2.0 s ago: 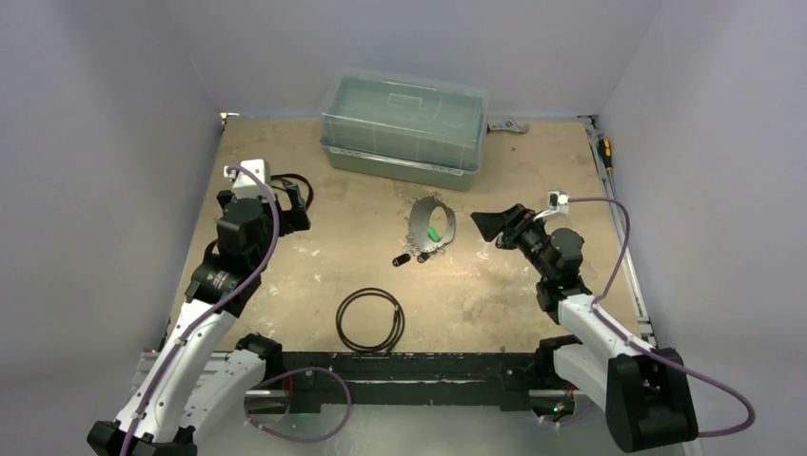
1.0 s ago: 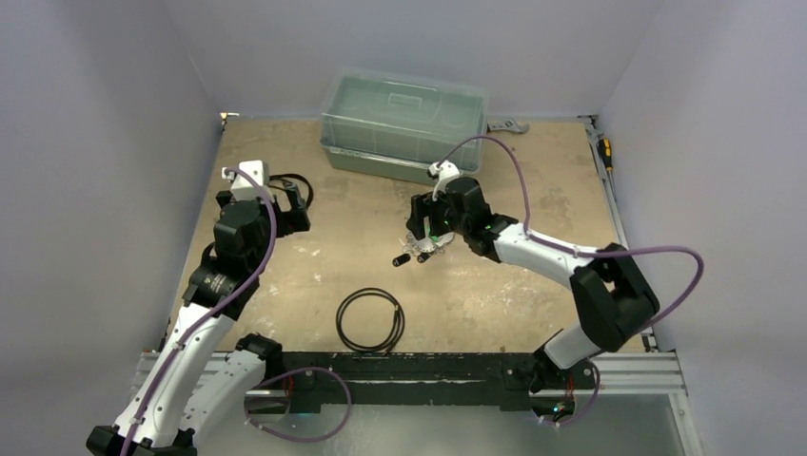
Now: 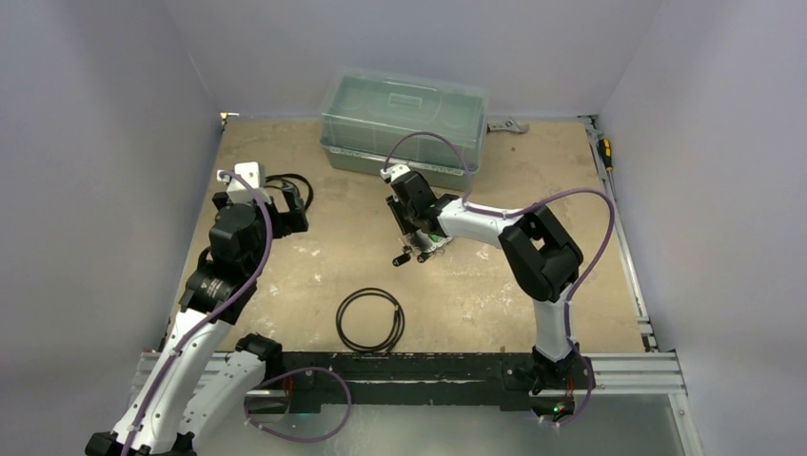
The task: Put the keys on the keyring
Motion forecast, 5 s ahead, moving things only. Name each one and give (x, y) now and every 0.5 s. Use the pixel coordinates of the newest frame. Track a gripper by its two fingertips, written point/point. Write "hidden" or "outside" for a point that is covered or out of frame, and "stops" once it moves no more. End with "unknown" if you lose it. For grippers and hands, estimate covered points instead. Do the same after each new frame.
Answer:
large metal keyring plate with attached keys: (431, 225) (430, 226) (419, 231) (389, 241) (380, 261) (383, 279) (380, 265) (377, 248) (373, 248) (377, 249) (381, 249)
robot's left gripper: (255, 203)/(300, 200) (255, 203)/(299, 199) (255, 203)/(300, 200) (277, 200)/(319, 205) (323, 206)/(347, 231) (350, 221)/(360, 251) (364, 223)/(370, 261) (365, 211)/(373, 249) (360, 198)/(372, 246) (370, 213)/(376, 252) (378, 224)/(380, 240)
robot's right gripper: (403, 223)/(410, 219) (406, 218)/(408, 217) (405, 218)/(405, 218) (386, 218)/(386, 218) (374, 252)/(374, 252) (386, 268)/(386, 268) (381, 253)/(381, 253) (372, 224)/(372, 224) stops

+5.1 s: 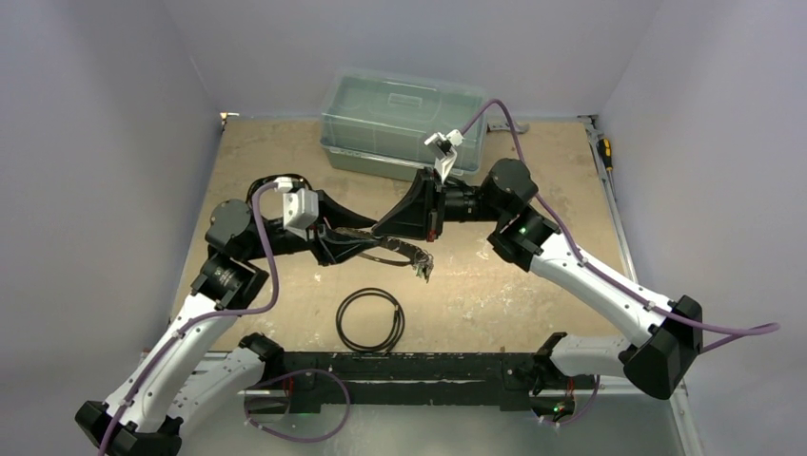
large metal keyring plate with attached keys: (382, 248) (359, 267) (322, 339) (322, 339) (322, 339) (322, 341) (324, 334) (344, 290) (385, 255) (391, 251) (399, 251)
robot's left gripper: (378, 224)/(381, 240) (381, 229)/(383, 243) (376, 221)/(377, 223) (290, 181)/(320, 188) (241, 188)/(279, 182) (239, 189)/(277, 183) (239, 189)/(277, 183) (241, 188)/(279, 183) (260, 188)/(295, 187) (318, 209)/(343, 215) (358, 228)/(369, 248)
robot's right gripper: (373, 228)/(373, 228) (375, 230)/(377, 216) (396, 236)/(408, 209) (367, 275)/(383, 253) (338, 327)/(353, 302) (343, 335)/(348, 327) (346, 323)/(347, 322) (372, 263)/(373, 262) (410, 246)/(410, 245) (416, 242)/(417, 241) (421, 241)/(422, 241)

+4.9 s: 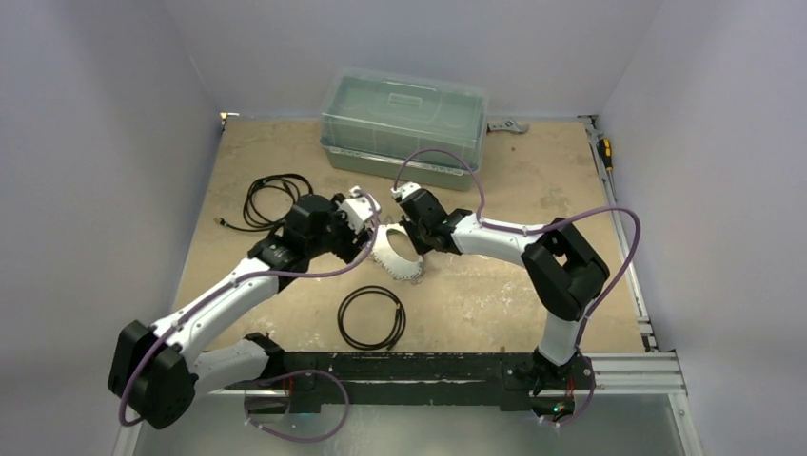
large metal keyring plate with attached keys: (398, 251) (401, 253) (401, 253) (400, 253) (400, 253) (400, 246) (400, 239) (399, 233) (391, 246) (392, 244) (391, 270)
robot's left gripper: (349, 221)/(365, 241) (379, 246)/(379, 267) (379, 253)/(377, 268) (380, 254)/(378, 269) (379, 254)/(378, 265) (382, 257)/(381, 261) (382, 258)/(382, 260) (383, 238)/(383, 240) (386, 223)/(386, 225) (386, 228)/(386, 230) (383, 249)/(383, 251)
robot's right gripper: (420, 241)/(421, 241) (423, 245)/(424, 244) (421, 245)/(422, 244) (424, 244)/(425, 243) (424, 244)/(425, 244) (424, 244)/(424, 244) (424, 243)/(425, 243) (422, 229)/(430, 226) (441, 206)/(459, 200) (427, 224)/(441, 207) (404, 249)/(408, 232)

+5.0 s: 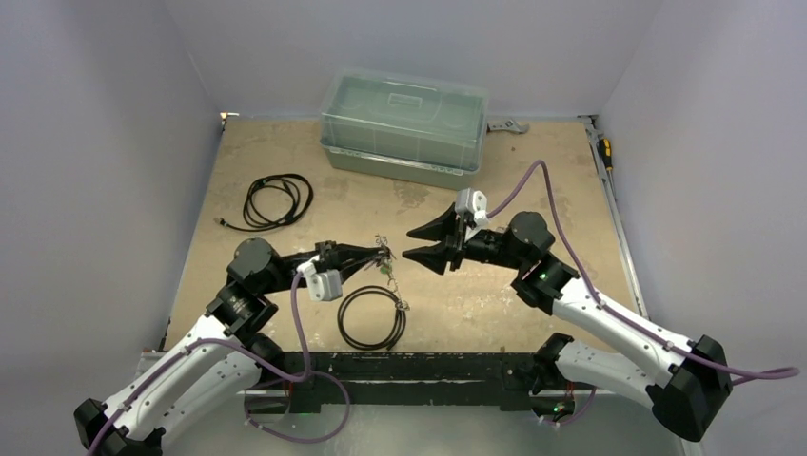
large metal keyring plate with attached keys: (391, 272) (384, 272) (385, 276) (393, 292) (393, 294) (392, 287) (386, 288) (376, 291) (377, 298) stops
robot's left gripper: (383, 250)/(383, 252) (381, 252)/(382, 254) (382, 255)/(382, 257) (386, 268)/(386, 271) (385, 273)/(385, 275) (376, 266)/(377, 268) (374, 264)/(374, 266) (373, 267)/(373, 269) (373, 272)/(374, 274) stops
robot's right gripper: (403, 250)/(407, 233) (383, 262)/(384, 246) (384, 257)/(384, 251) (384, 258)/(384, 254) (390, 255)/(391, 247) (393, 261)/(394, 251) (383, 266)/(384, 255) (378, 270)/(378, 261) (378, 278)/(378, 268) (377, 282)/(377, 272) (375, 284)/(374, 277)

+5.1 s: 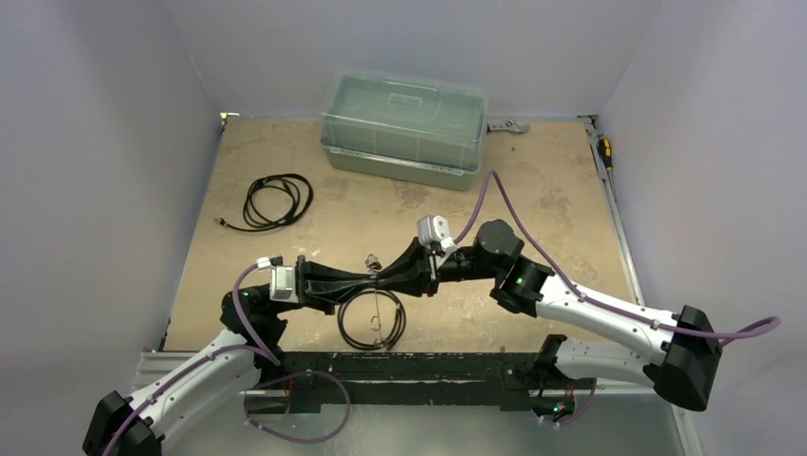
robot's left gripper: (376, 276)/(376, 278) (377, 277)/(377, 279) (372, 267)/(374, 285) (368, 256)/(371, 273) (373, 262)/(374, 277) (373, 265)/(374, 276) (375, 269)/(375, 278) (379, 274)/(378, 278) (377, 275)/(377, 277) (376, 275)/(376, 277) (371, 270)/(371, 272)

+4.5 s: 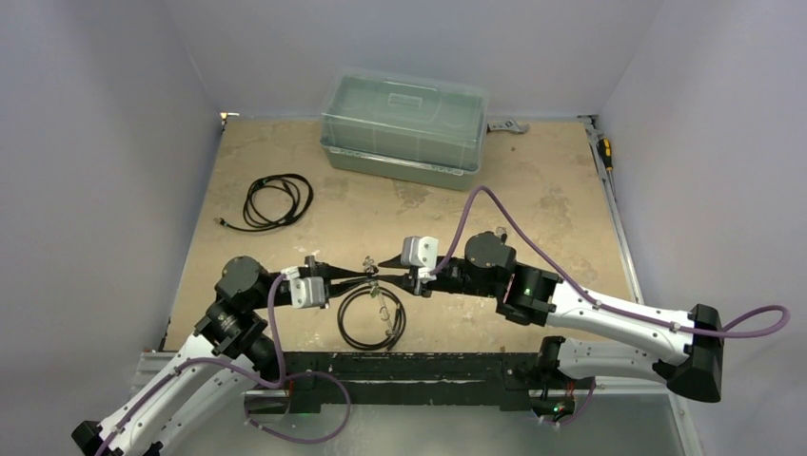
large metal keyring plate with attached keys: (380, 299) (378, 297) (377, 296) (378, 297) (379, 297) (378, 296) (377, 296) (380, 290) (383, 272) (436, 208) (490, 147)
robot's left gripper: (376, 275)/(376, 277) (371, 270)/(371, 272) (372, 271)/(372, 273) (375, 270)/(375, 273) (377, 270)/(377, 272) (379, 269)/(380, 272) (380, 270)/(380, 273) (373, 261)/(377, 279) (335, 218)/(362, 255) (333, 203)/(367, 217) (394, 217)/(421, 224)
robot's right gripper: (376, 275)/(377, 265) (376, 275)/(378, 264) (376, 275)/(378, 264) (379, 275)/(381, 262) (378, 277)/(380, 264) (377, 275)/(378, 268) (377, 273)/(377, 273) (378, 272)/(378, 272) (388, 248)/(388, 248) (435, 191)/(435, 191) (518, 133)/(518, 133)

